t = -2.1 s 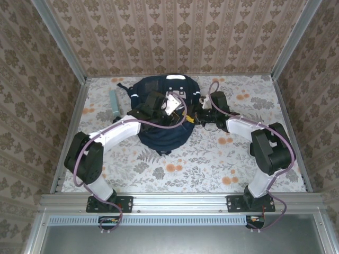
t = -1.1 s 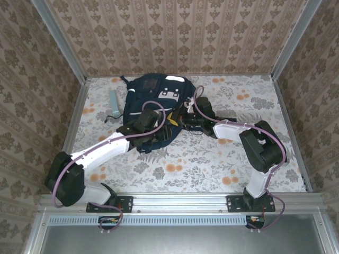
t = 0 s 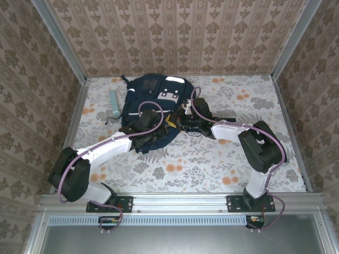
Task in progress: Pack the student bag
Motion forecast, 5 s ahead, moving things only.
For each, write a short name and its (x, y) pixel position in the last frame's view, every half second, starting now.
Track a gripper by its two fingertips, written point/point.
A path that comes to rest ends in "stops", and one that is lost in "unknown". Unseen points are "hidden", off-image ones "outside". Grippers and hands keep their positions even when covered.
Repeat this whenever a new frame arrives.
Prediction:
navy backpack: (156, 112) (158, 113) (161, 114) (166, 115) (170, 115) (174, 116) (178, 117) (182, 114) stops
black smartphone: (268, 152) (268, 152) (268, 152) hidden hidden hidden hidden (268, 152) (268, 152) (268, 152) (258, 148)
left gripper: (166, 130)/(167, 132) (162, 131)/(162, 133) (158, 132)/(158, 134) (159, 131)/(159, 133) (160, 131)/(160, 133) (159, 130)/(159, 132) (155, 126)/(155, 128) (155, 117)/(155, 121) (134, 107)/(135, 112) (131, 104)/(133, 109) (133, 105)/(135, 109)
right gripper: (167, 117)/(165, 120) (172, 117)/(171, 120) (177, 117)/(176, 120) (180, 117)/(178, 120) (182, 117)/(181, 120) (186, 117)/(184, 120) (191, 117)/(189, 120) (192, 116)/(191, 119) (193, 115)/(191, 119) (226, 120)/(225, 125) (230, 122)/(228, 127)

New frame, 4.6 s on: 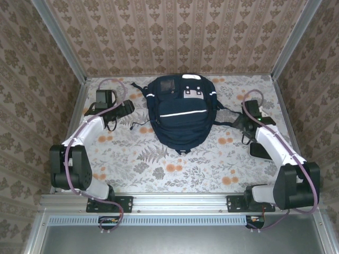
black smartphone: (268, 152) (255, 148) (243, 143) (234, 140) (232, 141) (232, 142) (233, 143) (233, 143) (232, 137) (231, 133) (230, 133)
left gripper: (132, 104)/(134, 109) (133, 105)/(136, 109) (135, 105)/(137, 110) (136, 105)/(138, 110) (136, 105)/(138, 110) (138, 106)/(140, 111) (140, 107)/(142, 111) (144, 107)/(146, 112) (167, 114)/(166, 120) (182, 121)/(179, 126) (183, 124)/(181, 127)
right gripper: (235, 121)/(233, 126) (229, 123)/(227, 127) (223, 124)/(221, 129) (218, 124)/(215, 129) (214, 125)/(212, 130) (215, 133)/(229, 142) (217, 142)/(244, 153) (217, 147)/(243, 156) (219, 142)/(239, 150) (219, 137)/(236, 144) (218, 136)/(235, 144)

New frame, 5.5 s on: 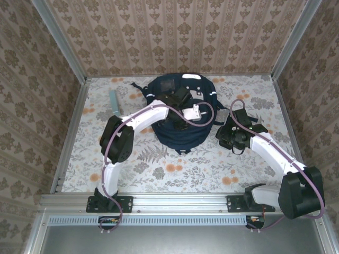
black smartphone: (229, 132) (228, 132) (212, 125) (201, 115) (194, 115) (192, 115) (191, 117) (186, 118) (175, 117) (174, 116) (170, 114)
left gripper: (185, 127)/(183, 128) (181, 117)/(179, 119) (182, 113)/(179, 115) (183, 109)/(181, 111) (184, 108)/(182, 110) (184, 108)/(182, 110) (184, 108)/(182, 110) (183, 108)/(181, 110) (181, 107)/(179, 110) (178, 105)/(176, 107) (177, 103)/(176, 106)
right gripper: (217, 135)/(234, 143) (216, 136)/(232, 143) (201, 129)/(217, 135) (191, 118)/(208, 124) (199, 120)/(203, 127) (196, 121)/(195, 126) (191, 121)/(189, 126) (185, 122)/(184, 126) (177, 123)/(176, 126) (182, 116)/(180, 120) (180, 113)/(179, 117)

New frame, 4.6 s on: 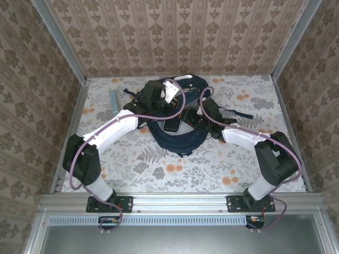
navy backpack: (176, 113) (175, 113) (175, 113) (175, 113) (175, 113) (175, 113) (177, 113) (180, 111) (183, 108) stops
black smartphone: (174, 115) (168, 114) (168, 114) (168, 114) (166, 109) hidden hidden hidden hidden hidden hidden
left gripper: (177, 104)/(176, 107) (177, 103)/(176, 106) (177, 103)/(176, 106) (177, 103)/(176, 106) (177, 103)/(176, 106) (177, 102)/(176, 105) (179, 102)/(177, 105) (168, 102)/(167, 105) (157, 101)/(158, 106) (147, 104)/(149, 109) (139, 112)/(141, 117)
right gripper: (183, 114)/(182, 119) (180, 113)/(179, 117) (178, 120)/(177, 124) (176, 128)/(175, 131) (174, 124)/(173, 128) (174, 116)/(173, 120) (184, 116)/(183, 120) (175, 117)/(175, 124) (166, 118)/(167, 129) (159, 117)/(160, 128) (154, 115)/(153, 120)

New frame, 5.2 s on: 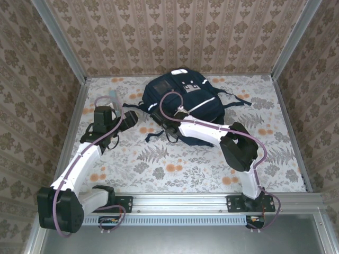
navy backpack: (185, 106) (185, 106) (185, 106) (185, 106) (185, 106) (185, 106) (185, 106) (185, 107) (182, 107) (178, 108) (174, 108)
left gripper: (135, 115)/(138, 120) (136, 115)/(138, 120) (137, 115)/(139, 120) (151, 110)/(154, 116) (159, 106)/(162, 111) (163, 101)/(164, 106) (162, 102)/(163, 106) (161, 102)/(162, 105) (158, 106)/(160, 109) (155, 110)/(157, 114) (152, 115)/(154, 120)
right gripper: (152, 114)/(150, 116) (153, 114)/(151, 116) (154, 115)/(152, 117) (163, 122)/(163, 125) (167, 124)/(167, 128) (167, 124)/(168, 128) (174, 127)/(174, 131) (181, 131)/(181, 134) (175, 130)/(175, 133) (166, 128)/(167, 132) (157, 126)/(158, 130)

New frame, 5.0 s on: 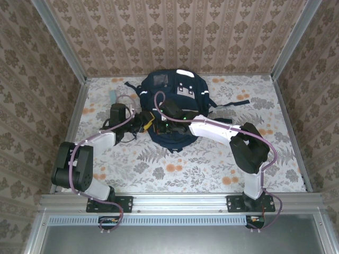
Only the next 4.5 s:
navy backpack: (174, 108) (174, 108) (174, 108) (172, 109) (165, 108) stops
left gripper: (152, 115)/(154, 120) (154, 119)/(156, 121) (154, 119)/(156, 121) (143, 114)/(145, 116) (139, 118)/(141, 121) (144, 119)/(146, 122) (149, 121)/(151, 123) stops
right gripper: (157, 126)/(158, 130) (158, 128)/(159, 131) (174, 133)/(174, 135) (180, 130)/(180, 132) (157, 128)/(158, 131) (158, 130)/(159, 133) (159, 131)/(160, 134) (172, 134)/(173, 137) (183, 123)/(183, 125) (185, 117)/(185, 120)

